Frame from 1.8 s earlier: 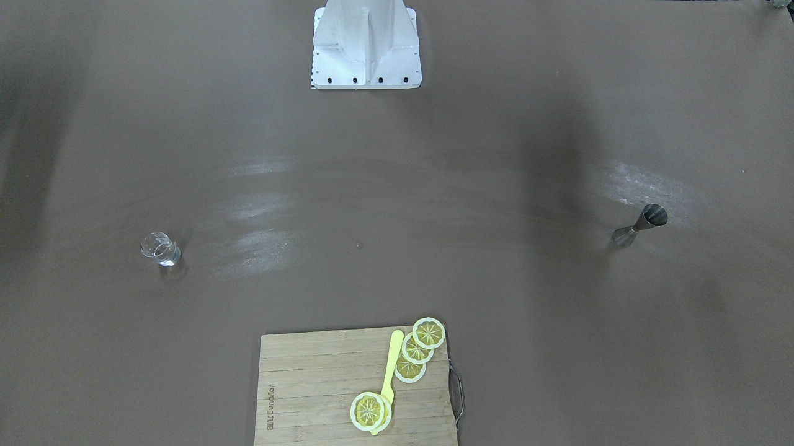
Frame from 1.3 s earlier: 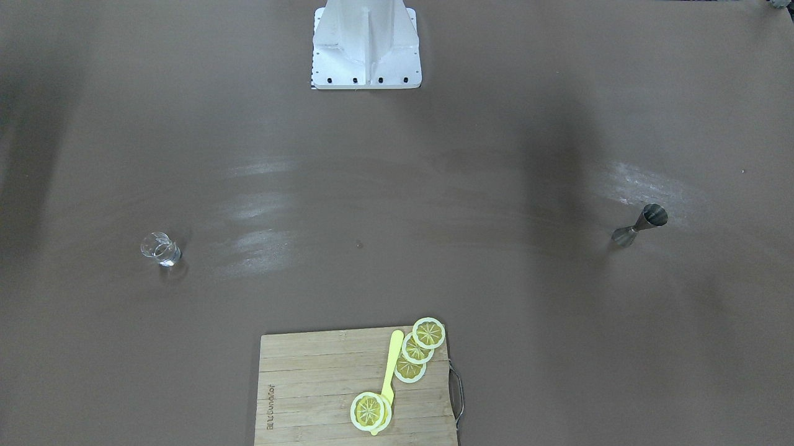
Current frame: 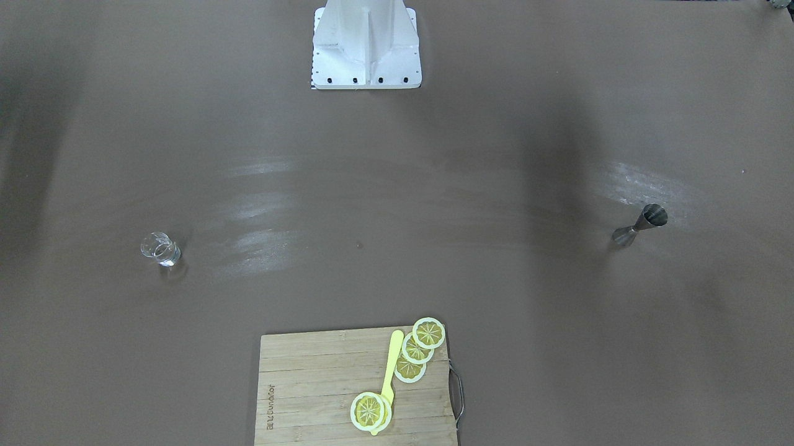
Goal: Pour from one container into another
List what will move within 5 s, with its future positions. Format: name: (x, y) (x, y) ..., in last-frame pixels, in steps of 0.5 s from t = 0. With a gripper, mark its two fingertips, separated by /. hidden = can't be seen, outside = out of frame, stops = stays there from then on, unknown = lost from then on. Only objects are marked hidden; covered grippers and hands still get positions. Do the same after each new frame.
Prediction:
robot's left gripper: outside outside outside outside outside outside outside outside outside outside outside/(768, 158)
robot's right gripper: outside outside outside outside outside outside outside outside outside outside (35, 221)/outside

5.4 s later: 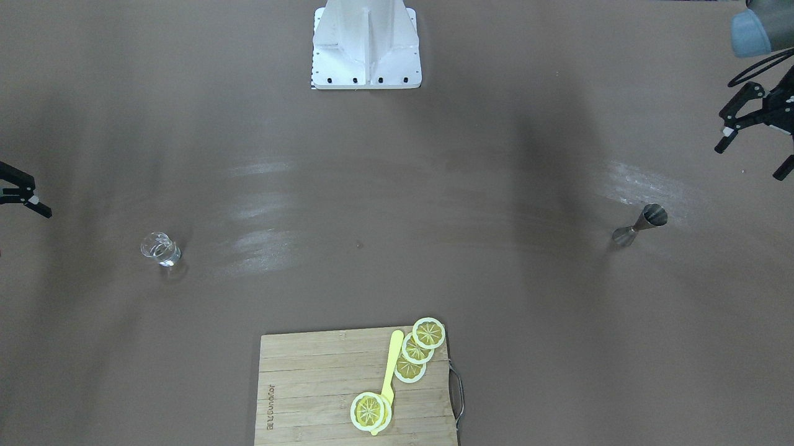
robot's left gripper: (777, 179)/(722, 155) (721, 164)/(667, 144) (690, 160)/(641, 144) (678, 156)/(631, 145) (668, 154)/(625, 145) (663, 168)/(619, 164) (642, 181)/(600, 179) (641, 187)/(601, 189) (645, 192)/(605, 197) (654, 208)/(614, 218) (661, 233)/(621, 245)
robot's right gripper: (55, 217)/(9, 254) (77, 208)/(40, 251) (89, 195)/(61, 238) (92, 218)/(71, 259) (108, 241)/(91, 283) (137, 236)/(125, 277) (144, 228)/(135, 270) (153, 231)/(143, 273) (165, 230)/(157, 271) (169, 230)/(160, 271) (174, 232)/(167, 268)

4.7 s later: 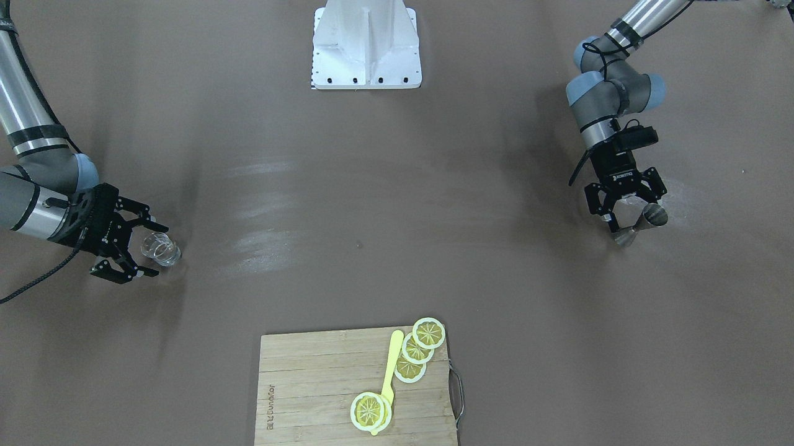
small clear glass: (161, 249) (161, 249) (150, 252) (117, 262) (90, 262) (79, 250) (105, 215) (130, 181) (128, 176) (128, 172) (135, 168)
metal jigger: (641, 224) (641, 224) (641, 224) (641, 224) (641, 224) (641, 224) (641, 224) (642, 224) (646, 224) (644, 225) (616, 225)
robot's left gripper: (658, 222)/(618, 233) (662, 234)/(622, 247) (661, 234)/(621, 246) (662, 232)/(629, 242) (669, 231)/(634, 244) (671, 231)/(637, 244) (672, 232)/(640, 245) (672, 232)/(639, 247) (665, 239)/(642, 249) (656, 245)/(649, 248) (631, 247)/(623, 250)
robot's right gripper: (171, 231)/(163, 271) (176, 234)/(170, 266) (165, 244)/(160, 267) (139, 255)/(131, 278) (99, 256)/(87, 283) (103, 247)/(90, 275) (141, 205)/(129, 234) (155, 176)/(143, 206) (152, 167)/(140, 197) (154, 168)/(142, 198) (158, 168)/(146, 198)

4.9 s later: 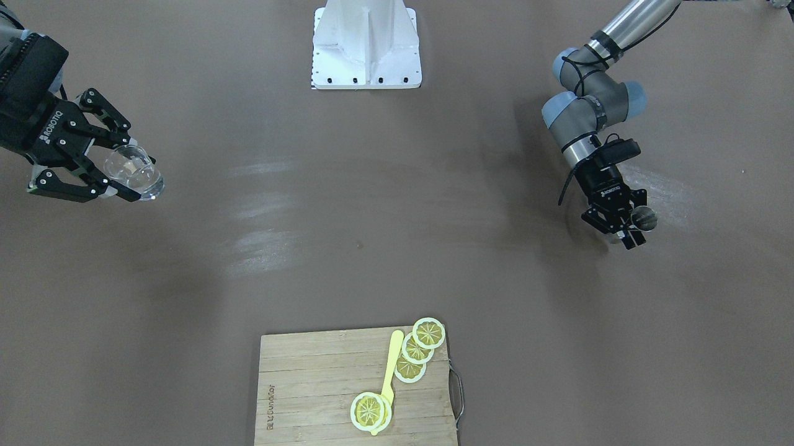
small clear glass: (131, 172) (144, 155) (152, 143) (158, 134) (176, 130) (199, 128) (221, 128) (231, 141) (241, 153) (247, 159) (250, 161)
metal jigger: (633, 225) (564, 225) (490, 212) (412, 192) (365, 182) (335, 178) (310, 175) stops
robot's left gripper: (642, 246)/(634, 249) (584, 250)/(575, 253) (485, 245)/(474, 244) (398, 221)/(387, 217) (359, 207)/(351, 201) (312, 204)/(304, 197) (305, 206)/(297, 199) stops
robot's right gripper: (157, 168)/(145, 198) (164, 158)/(153, 187) (175, 131)/(163, 160) (180, 126)/(169, 155) (193, 130)/(182, 159) (214, 131)/(205, 159) (233, 126)/(227, 153) (237, 134)/(233, 160) (246, 155)/(244, 182) stops

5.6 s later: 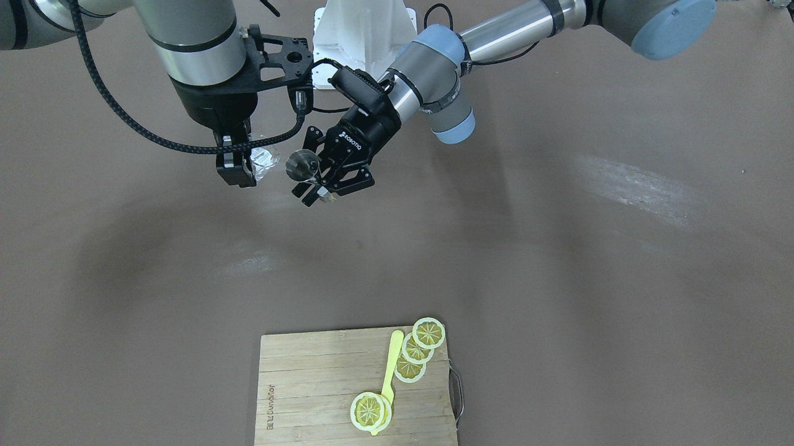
small clear glass: (254, 164) (263, 170) (266, 167) (268, 163) (269, 160) (269, 160) (276, 164) (275, 166) (273, 167) (261, 166) (230, 161)
robot's right gripper: (251, 156)/(253, 184) (261, 163)/(263, 192) (260, 162)/(263, 192) (264, 153)/(269, 183) (261, 145)/(266, 174) (261, 146)/(267, 176) (268, 151)/(274, 181) (266, 152)/(273, 183) (264, 153)/(272, 183) (264, 155)/(272, 185) (235, 157)/(242, 187)

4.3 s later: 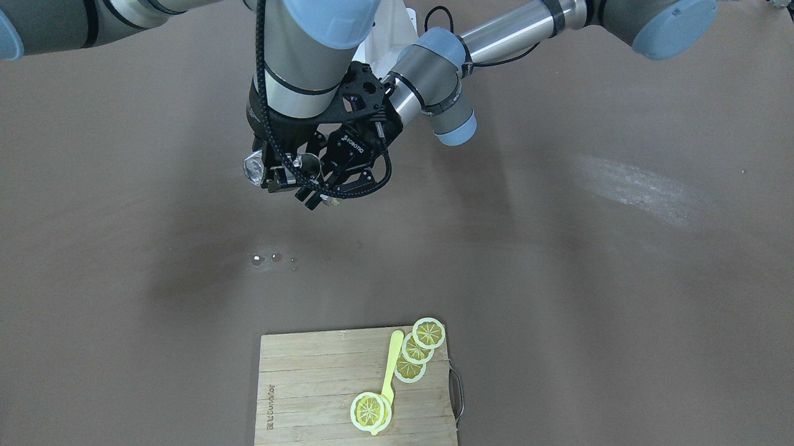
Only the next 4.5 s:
small clear glass: (272, 167) (241, 163) (208, 159) (175, 156) (155, 157) (136, 157) (122, 167) (113, 189) (104, 211) (117, 218)
metal jigger: (315, 177) (316, 179) (336, 189) (404, 209) (494, 208) (584, 206) (646, 207) (673, 211) (699, 215) (697, 211)
robot's left gripper: (306, 209)/(299, 202) (306, 209)/(299, 202) (321, 217)/(312, 210) (401, 245)/(392, 238) (524, 239)/(514, 234) (604, 236)/(594, 231) (636, 237)/(626, 232) (673, 239)/(662, 237) (705, 244)/(694, 244) (703, 237)/(693, 238)
robot's right gripper: (264, 153)/(272, 183) (252, 156)/(260, 186) (203, 157)/(207, 188) (176, 152)/(179, 180) (170, 151)/(171, 176) (151, 154)/(149, 177) (137, 163)/(133, 185) (128, 194)/(122, 215) (120, 207)/(114, 227) (132, 215)/(127, 235)

